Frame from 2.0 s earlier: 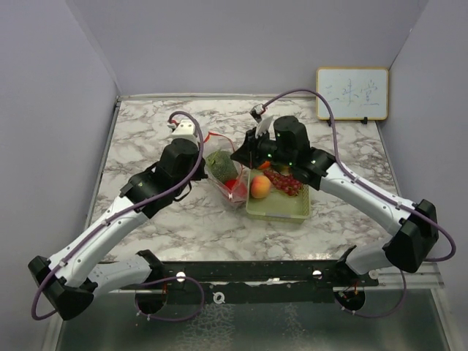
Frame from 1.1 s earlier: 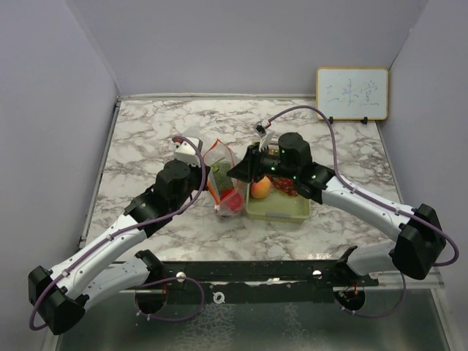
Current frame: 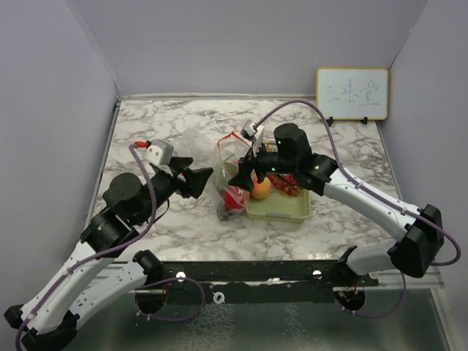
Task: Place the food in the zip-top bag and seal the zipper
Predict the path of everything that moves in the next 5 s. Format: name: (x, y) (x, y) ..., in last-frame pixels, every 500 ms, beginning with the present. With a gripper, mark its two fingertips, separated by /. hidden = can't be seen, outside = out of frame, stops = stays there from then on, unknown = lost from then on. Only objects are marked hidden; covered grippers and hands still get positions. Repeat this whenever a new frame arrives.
clear zip-top bag with orange zipper: (233, 176) (231, 175) (232, 172) (229, 170) (227, 168) (224, 168) (222, 168) (222, 190) (223, 212) (219, 213) (217, 212)
green netted melon: (230, 180) (228, 177) (228, 174) hidden hidden hidden (223, 172) (226, 194) (230, 216) (223, 219) (220, 219)
red apple: (234, 197) (231, 195) (229, 193) hidden hidden hidden (213, 186) (210, 202) (208, 219) (203, 222) (202, 222)
dark purple fruit: (227, 210) (224, 207) (219, 204) hidden hidden hidden (207, 198) (203, 216) (200, 234) (193, 238) (193, 239)
robot's left gripper: (195, 159)/(213, 168) (208, 178)/(221, 187) (214, 174)/(233, 185) (221, 171)/(238, 181) (215, 173)/(233, 180) (218, 166)/(230, 169) (212, 171)/(212, 171) (193, 182)/(194, 183) (209, 197)/(209, 198) stops
robot's right gripper: (228, 182)/(238, 166) (221, 160)/(221, 159) (216, 152)/(217, 152) (210, 146)/(211, 145) (209, 146)/(210, 146) (209, 146)/(210, 146) (206, 147)/(216, 142) (229, 172)/(228, 148) (224, 192)/(216, 178) (212, 202)/(205, 192) (206, 196)/(200, 187)

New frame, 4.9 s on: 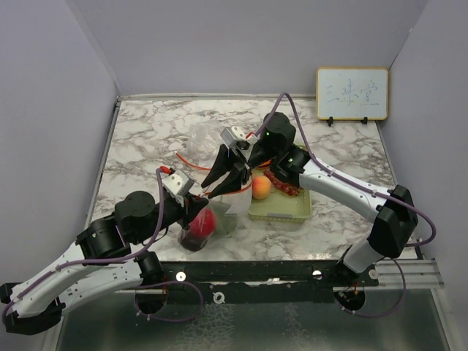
clear zip-top bag with orange zipper: (217, 212) (216, 213) (215, 213) (215, 212) (213, 210) (203, 208) (194, 205) (183, 196) (154, 182) (132, 195) (110, 208)
green netted melon: (220, 219) (219, 219) (218, 220) (219, 219) (216, 217) (208, 215) (199, 212) (188, 204) (164, 190) (145, 195) (126, 199)
red apple: (202, 222) (202, 223) (202, 224) (201, 223) (197, 220) (187, 216) (178, 213) (167, 206) (145, 196) (129, 209) (112, 223)
dark purple fruit: (193, 238) (194, 240) (194, 241) (194, 240) (189, 236) (178, 233) (168, 229) (160, 223) (146, 214) hidden hidden
robot's left gripper: (208, 200)/(208, 200) (208, 200)/(208, 200) (206, 199)/(207, 199) (207, 200)/(207, 200) (202, 201)/(202, 201) (188, 196)/(188, 196) (177, 189)/(177, 189) (168, 182)/(169, 182) (128, 169)/(138, 166) (131, 170)/(160, 161) (149, 168)/(179, 165)
robot's right gripper: (208, 196)/(201, 188) (203, 197)/(197, 189) (201, 198)/(196, 192) (199, 199)/(195, 195) (196, 196)/(194, 194) (210, 179)/(209, 177) (228, 172)/(228, 170) (228, 168)/(230, 150) (215, 139)/(227, 127) (210, 160)/(225, 150) (221, 164)/(227, 160)

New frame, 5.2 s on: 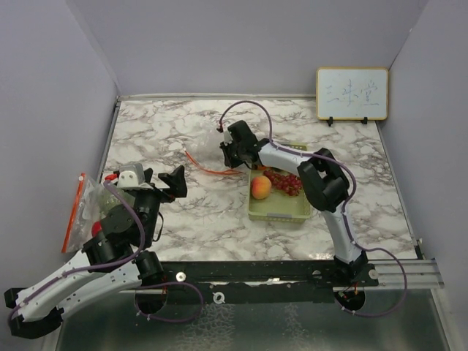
clear zip-top bag with orange zipper: (212, 151) (220, 128) (222, 127) (223, 132) (219, 139) (213, 147) (207, 154) (209, 156) (206, 158) (205, 160) (203, 160)
peach: (260, 186) (274, 195) (269, 192) stops
robot's left gripper: (153, 167)/(182, 166) (182, 171)/(201, 174) (195, 161)/(216, 169) (214, 151)/(230, 157) (215, 151)/(216, 151) (212, 164)/(213, 165) (217, 170)/(218, 170) (219, 173)/(220, 173) (217, 174)/(217, 174) (215, 174)/(216, 174) (219, 173)/(219, 174)
robot's right gripper: (225, 165)/(226, 164) (231, 143)/(232, 143) (230, 150)/(231, 150) (230, 157)/(230, 157) (233, 157)/(233, 157) (242, 152)/(243, 151) (223, 172)/(226, 165) (220, 176)/(220, 174) (231, 177)/(234, 171) (230, 191)/(233, 182) (232, 192)/(234, 187)

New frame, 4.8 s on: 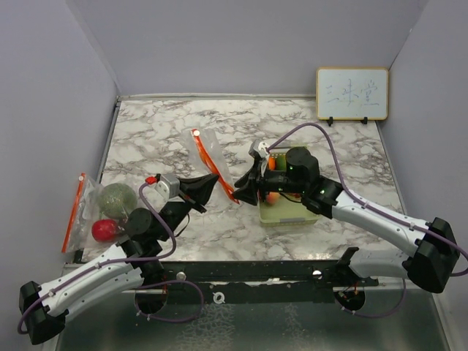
clear zip-top bag with orange zipper: (208, 160) (195, 161) (205, 159) (215, 170) (214, 173) (213, 172) (215, 171) (221, 166) (224, 166) (227, 169) (230, 173)
robot's left gripper: (218, 173)/(218, 174) (217, 176)/(218, 177) (202, 179)/(213, 184) (206, 173)/(224, 179) (203, 180)/(207, 176) (217, 191)/(219, 182) (215, 181)/(214, 172) (204, 179)/(205, 173) (201, 171)/(201, 171) (206, 155)/(206, 155) (218, 164)/(218, 164)
robot's right gripper: (231, 195)/(234, 185) (241, 177)/(242, 176) (242, 167)/(243, 166) (240, 167)/(241, 166) (241, 166)/(242, 165) (240, 165)/(241, 164) (240, 166)/(241, 165) (245, 167)/(246, 166) (244, 175)/(247, 172) (219, 176)/(228, 163) (227, 162)/(229, 161)

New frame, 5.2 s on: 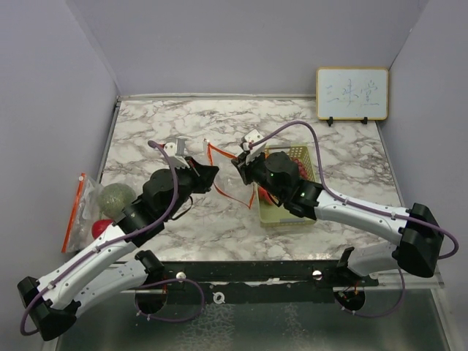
clear zip-top bag with orange zipper: (231, 174) (229, 169) (217, 165) (207, 174) (208, 180) (212, 182) (213, 182) (216, 182) (221, 181) (225, 182) (224, 184)
peach: (270, 193) (270, 193) (270, 193) (270, 193) (271, 194) (270, 191) (267, 184) (257, 177) (243, 180) (224, 185) (220, 186)
robot's left gripper: (216, 167)/(217, 167) (216, 175)/(226, 174) (195, 172)/(196, 172) (187, 181)/(187, 181) (195, 183)/(195, 183) (200, 184)/(200, 184) (201, 184)/(202, 184) (208, 181)/(208, 181) (216, 178)/(216, 178) (223, 187)/(223, 187) (218, 184)/(219, 184)
robot's right gripper: (232, 159)/(233, 158) (227, 159)/(228, 158) (247, 156)/(248, 155) (216, 182)/(235, 163) (245, 187)/(269, 175) (264, 192)/(289, 187) (265, 194)/(276, 191) (244, 189)/(253, 178) (229, 184)/(239, 175) (226, 178)/(247, 164) (261, 152)/(288, 149)

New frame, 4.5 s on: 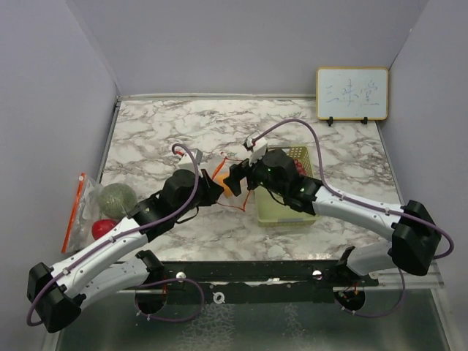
clear zip-top bag with orange zipper: (225, 182) (224, 184) (223, 187) (224, 188) (226, 190) (229, 191) (229, 193) (224, 196) stops
peach: (224, 185) (221, 186) (217, 187) (216, 187) (216, 188) (220, 197) (219, 206) (209, 209) (207, 210) stops
green-yellow citrus fruit: hidden hidden (284, 167) (272, 168) (250, 170) (241, 177) (237, 185) (229, 193) (226, 195) stops
orange: hidden hidden (263, 165) (263, 166) (264, 167) hidden hidden (264, 167) (265, 166) (268, 166) (252, 170)
robot's right gripper: (225, 178)/(246, 164) (258, 154)/(284, 149) (278, 158)/(299, 158) (276, 162)/(291, 162) (253, 155)/(263, 148) (229, 176)/(237, 169) (234, 167)/(254, 157) (249, 165)/(273, 161) (255, 162)/(278, 161) (258, 167)/(275, 167) (245, 164)/(258, 156)

